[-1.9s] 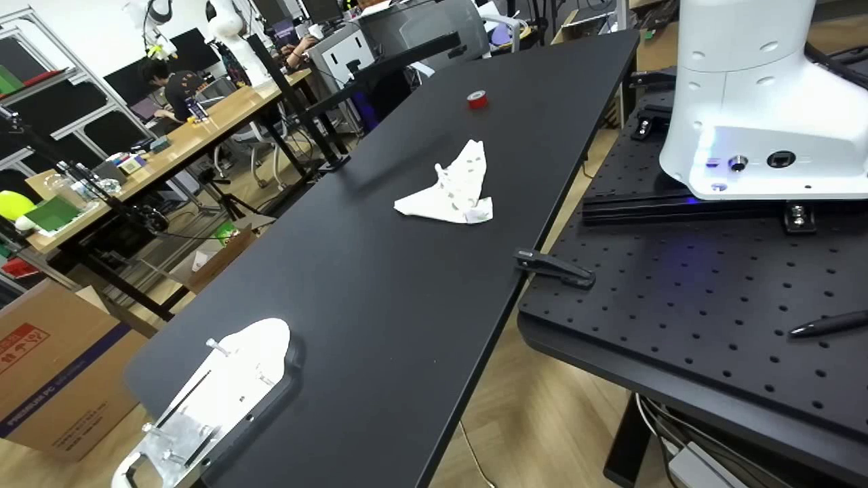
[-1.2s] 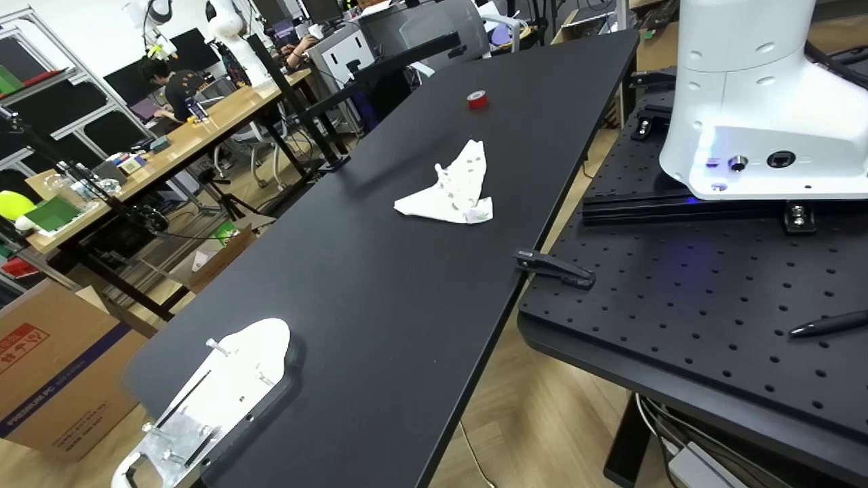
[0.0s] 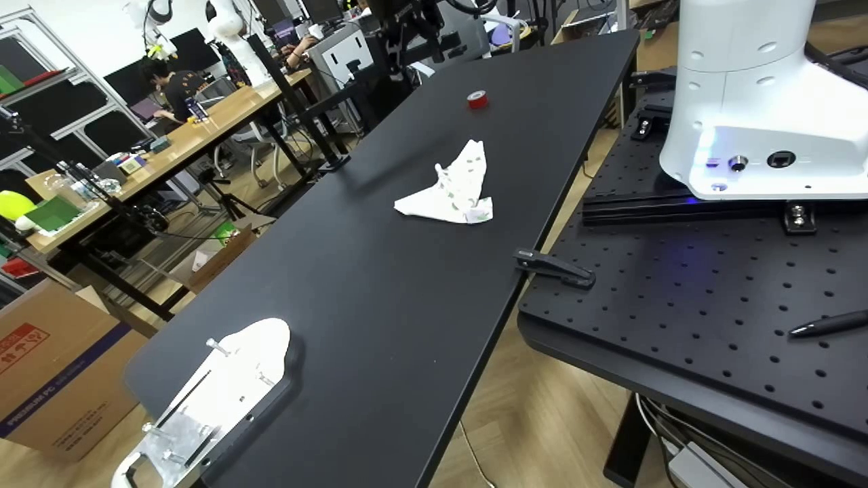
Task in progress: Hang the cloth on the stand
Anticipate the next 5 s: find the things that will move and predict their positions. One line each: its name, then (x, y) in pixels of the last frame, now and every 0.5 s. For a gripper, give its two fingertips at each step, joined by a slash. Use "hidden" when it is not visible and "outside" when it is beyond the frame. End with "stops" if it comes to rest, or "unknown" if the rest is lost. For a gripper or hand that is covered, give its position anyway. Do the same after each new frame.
black robot gripper: (408, 72)/(439, 58) (412, 123)/(438, 103) (415, 175)/(437, 149) (422, 199)/(438, 174) (432, 200)/(440, 188) (430, 187)/(436, 183) (414, 152)/(420, 149) (426, 164)/(436, 151) (441, 184)/(457, 158) (452, 197)/(469, 168) (454, 197)/(465, 180)

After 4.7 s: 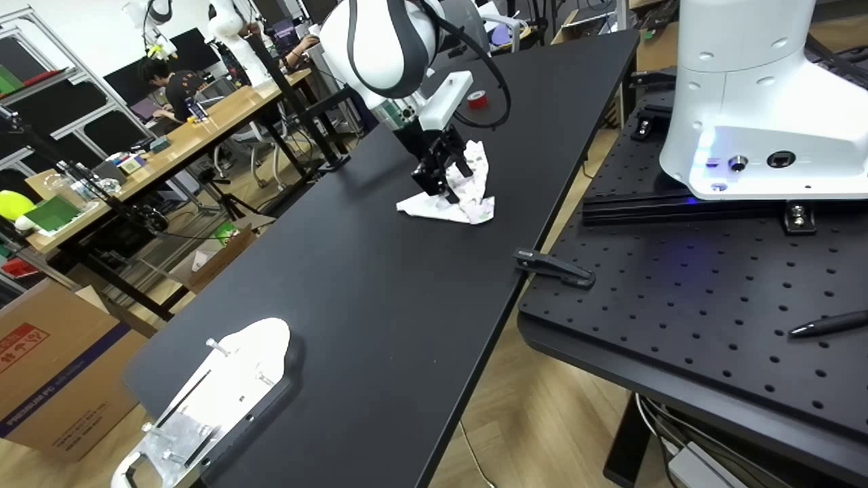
white patterned cloth: (456, 191) (456, 189) (448, 183) (428, 149) (413, 87) (430, 56) (447, 25) (452, 13) (443, 20) (436, 34) (434, 46)
black robot gripper: (454, 201)/(469, 174) (454, 194)/(460, 185) (446, 183)/(450, 179) (422, 133)/(427, 130) (403, 70)/(408, 68) outside outside outside (427, 3)/(433, 0) (418, 16)/(423, 13) (408, 36)/(412, 31)

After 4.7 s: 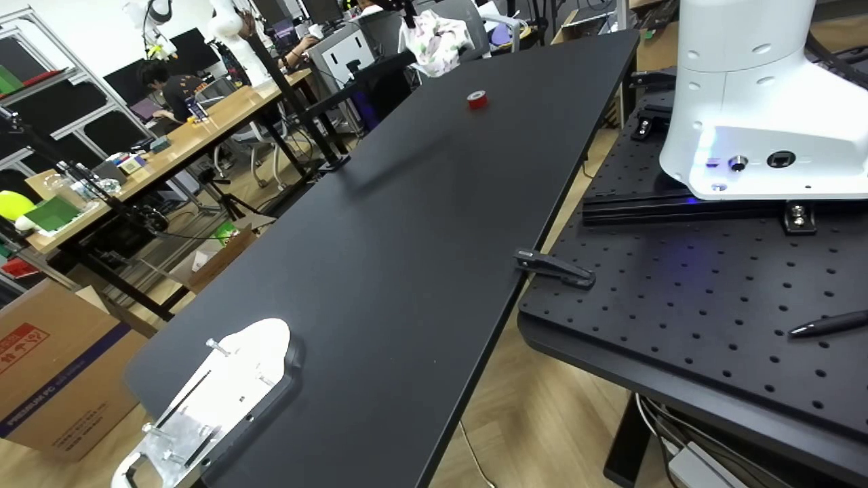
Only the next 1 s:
black robot gripper: (411, 27)/(415, 23) (405, 44)/(410, 38) (397, 52)/(412, 37)

